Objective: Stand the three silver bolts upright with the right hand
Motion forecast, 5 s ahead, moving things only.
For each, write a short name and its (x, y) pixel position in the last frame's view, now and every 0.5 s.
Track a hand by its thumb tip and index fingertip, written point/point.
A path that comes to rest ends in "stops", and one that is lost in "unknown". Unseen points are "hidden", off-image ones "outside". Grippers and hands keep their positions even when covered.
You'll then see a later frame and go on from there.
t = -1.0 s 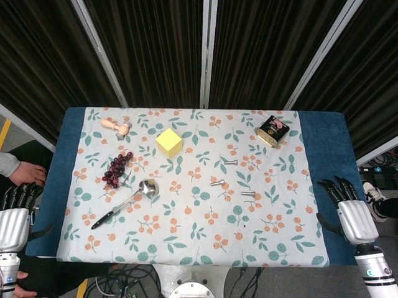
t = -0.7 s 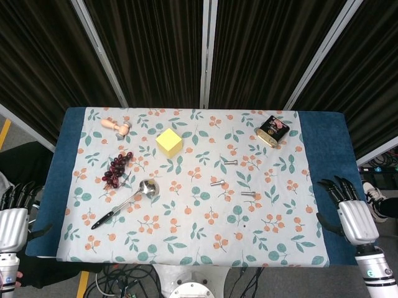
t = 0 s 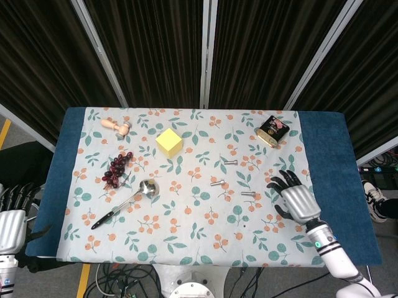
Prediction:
silver bolt: (248, 194) (248, 194) hidden hidden (243, 198) (237, 202) (235, 205) (234, 206) (234, 206) (234, 206) hidden
left robot hand: (50, 225)/(40, 188) (49, 227)/(39, 189) (47, 228)/(37, 189) (47, 228)/(36, 190) (47, 228)/(36, 190) (47, 228)/(36, 190) (46, 227)/(36, 190) (45, 228)/(33, 191) stops
right robot hand: (275, 206)/(267, 186) (249, 198)/(242, 187) (244, 196)/(239, 189) (244, 196)/(241, 192) (241, 200)/(238, 197) (236, 206)/(234, 203) (232, 201)/(227, 193) (224, 187)/(215, 176) (218, 187)/(210, 179) (213, 187)/(209, 183) (211, 189)/(207, 187)
human hand on the left: outside outside outside (17, 196)/(28, 194) (14, 192)/(26, 190) stops
human hand on the right: outside outside (29, 230)/(27, 245) (30, 205)/(35, 212) (30, 201)/(36, 206) stops

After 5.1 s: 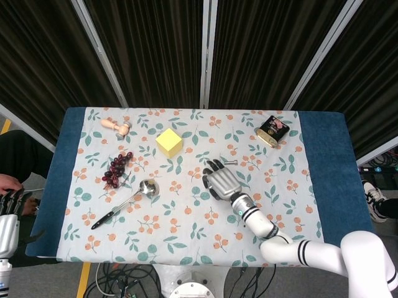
right robot hand: (210, 189)/(206, 188) (210, 189)/(207, 188) (210, 190)/(206, 188) (216, 184)/(211, 179) (233, 168)/(226, 155) (229, 165)/(224, 158) (228, 165)/(223, 160) (228, 165)/(225, 161) (229, 166)/(227, 163) (234, 166)/(232, 162) (236, 165)/(233, 160)

